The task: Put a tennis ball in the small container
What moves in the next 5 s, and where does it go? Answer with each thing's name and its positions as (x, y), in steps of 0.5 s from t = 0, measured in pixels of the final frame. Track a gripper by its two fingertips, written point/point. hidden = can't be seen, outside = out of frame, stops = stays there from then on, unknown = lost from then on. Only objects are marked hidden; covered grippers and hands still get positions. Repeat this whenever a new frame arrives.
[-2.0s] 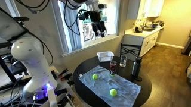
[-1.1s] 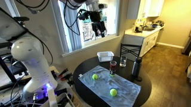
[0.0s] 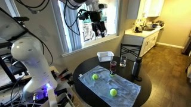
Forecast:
gripper: (103, 37)/(98, 36) (103, 37)/(98, 36) (105, 38)/(99, 36) (113, 43)/(107, 39) (112, 50)/(107, 45) (113, 61)/(109, 56) (114, 63)/(110, 57) (113, 64)/(109, 59) (112, 73)/(109, 67) (118, 82)/(114, 76) (119, 83)/(115, 77)

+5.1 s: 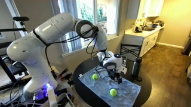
gripper: (119, 83)/(115, 78) (116, 88)/(112, 82) (117, 92)/(113, 86) (120, 94)/(115, 89) (119, 95)/(114, 89) (116, 96)/(111, 90) (114, 99)/(110, 93) (113, 96)/(111, 93) (113, 95)/(110, 91) (116, 98)/(112, 91) (120, 96)/(115, 90)

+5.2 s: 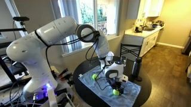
yellow-green tennis ball: (116, 92) (116, 91) (118, 87) (121, 77) (120, 69) (119, 62) (115, 61) (113, 62) (113, 63) (113, 64) (113, 67)
gripper: (120, 95)/(115, 89) (119, 94)/(115, 89) (120, 90)/(117, 86) (124, 79)/(120, 75) (126, 68)/(121, 65) (122, 61)/(118, 59) (119, 59)/(114, 57) (114, 62)/(110, 59) (114, 62)/(110, 60) (116, 62)/(111, 60) (117, 63)/(111, 60)

